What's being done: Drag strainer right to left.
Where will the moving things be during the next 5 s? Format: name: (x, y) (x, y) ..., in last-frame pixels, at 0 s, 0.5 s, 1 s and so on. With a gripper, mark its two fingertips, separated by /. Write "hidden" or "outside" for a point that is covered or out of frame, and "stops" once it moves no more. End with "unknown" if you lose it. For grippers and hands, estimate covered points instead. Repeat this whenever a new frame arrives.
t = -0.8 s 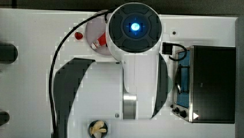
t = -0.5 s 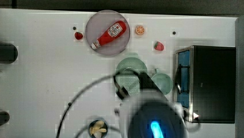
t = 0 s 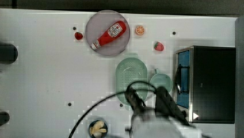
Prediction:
green oval strainer: (132, 82) (132, 82) (132, 82) (131, 82) (127, 82) (116, 83) (99, 87) (87, 85) (74, 84) (62, 82) (52, 82)
robot gripper: (138, 101)/(159, 98) (127, 81)/(142, 81) (125, 79)/(136, 79) (119, 80)/(126, 80) (114, 81)/(118, 81) (103, 82)/(107, 82) (87, 85)/(91, 85) (74, 83)/(79, 83) (61, 82)/(66, 82) (49, 80)/(53, 80) (39, 80)/(44, 80)

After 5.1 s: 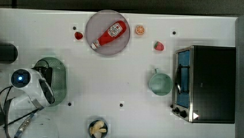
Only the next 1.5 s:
robot gripper: (37, 80)/(42, 80) (35, 80)/(44, 80) (102, 70)/(118, 71) (151, 63)/(172, 64)

